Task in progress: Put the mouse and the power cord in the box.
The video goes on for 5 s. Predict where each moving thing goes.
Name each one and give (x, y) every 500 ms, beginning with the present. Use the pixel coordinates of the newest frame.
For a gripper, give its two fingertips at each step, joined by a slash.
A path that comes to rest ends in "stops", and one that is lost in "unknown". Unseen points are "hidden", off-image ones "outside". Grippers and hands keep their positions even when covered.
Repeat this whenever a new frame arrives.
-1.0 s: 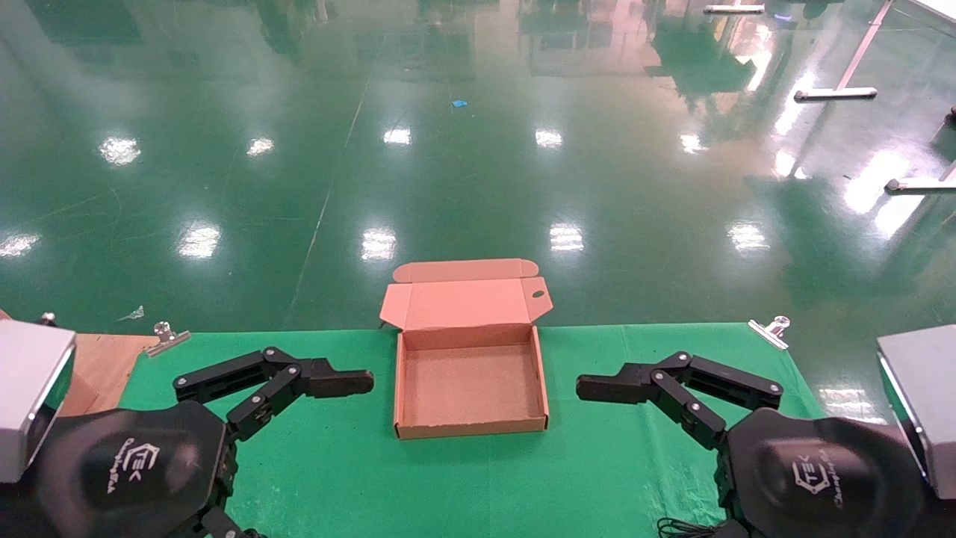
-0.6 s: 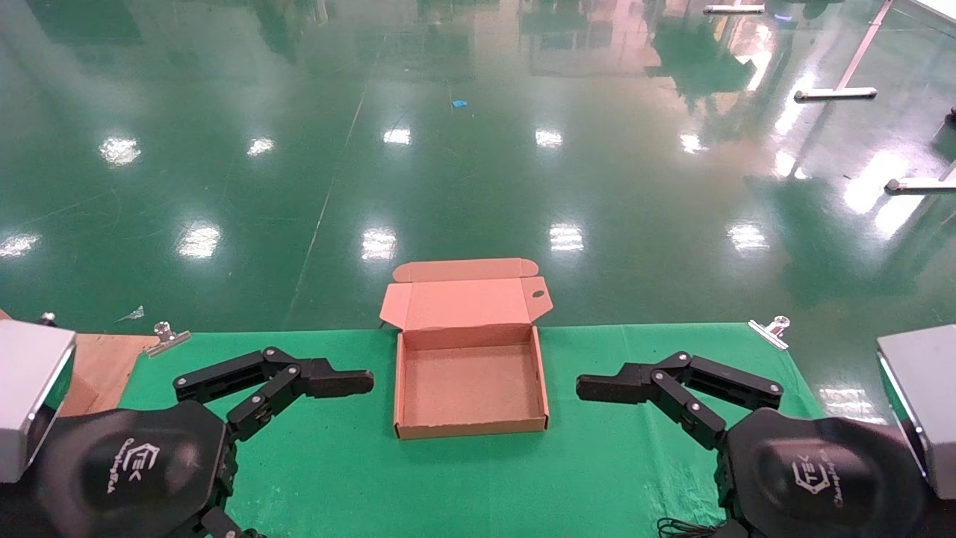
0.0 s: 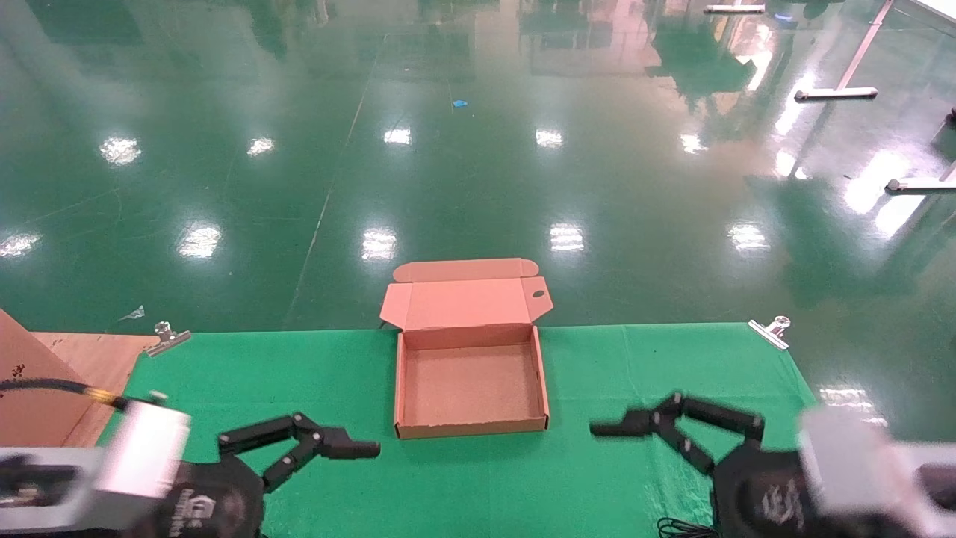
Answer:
black wired mouse: (792, 537) (792, 537) (792, 537) (792, 537) (792, 537) (792, 537) (792, 537) (788, 528) (681, 436) (559, 332) (493, 309)
black bundled power cord: (251, 535) (251, 535) (251, 535) (251, 535) (251, 535) (251, 535) (247, 535) (243, 517) (262, 443) (330, 326) (376, 312)
robot's left gripper: outside/(365, 450) outside/(305, 497) outside/(242, 517) outside/(229, 521) outside/(230, 522) outside/(229, 524) outside/(230, 537) outside/(229, 527) (249, 457)/(253, 447) (314, 347)/(316, 338) (370, 316)/(373, 307)
robot's right gripper: outside/(596, 476) outside/(672, 499) outside/(681, 498) outside/(681, 518) outside/(692, 522) outside/(694, 523) outside outside (658, 439)/(656, 435) (566, 333)/(565, 329) (514, 300)/(513, 296)

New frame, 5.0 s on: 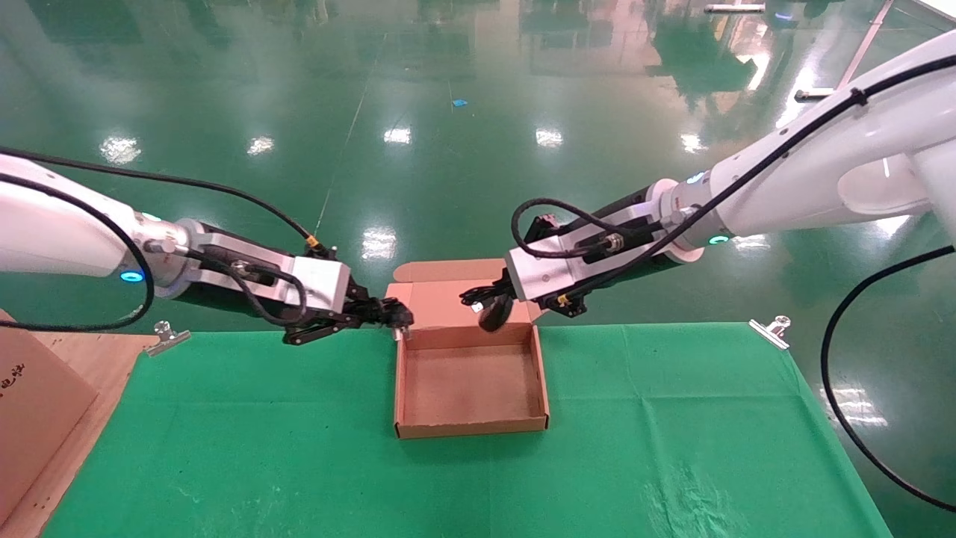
black wired mouse: (493, 309) (577, 306) (576, 323) (576, 339) (569, 344) (517, 362) (463, 305) (476, 384) (472, 395) (475, 405) (480, 403)
black bundled power cord: (376, 312) (460, 290) (471, 316) (481, 341) (496, 374) stops
robot's left gripper: (370, 316)/(373, 307) (447, 297)/(448, 289) (468, 330)/(470, 323) (477, 350)/(479, 342) (476, 353)/(480, 333) (431, 323)/(430, 282) (348, 311)/(335, 259) (334, 322)/(319, 269) (333, 321)/(319, 268) (350, 317)/(330, 262) (374, 311)/(345, 251)
robot's right gripper: (514, 300)/(513, 296) (542, 283)/(541, 280) (555, 303)/(554, 299) (556, 320)/(555, 316) (547, 328)/(546, 324) (501, 322)/(500, 318) (448, 324)/(447, 320) (455, 356)/(454, 353) (459, 367)/(457, 360) (455, 392)/(451, 367) (447, 432)/(453, 375)

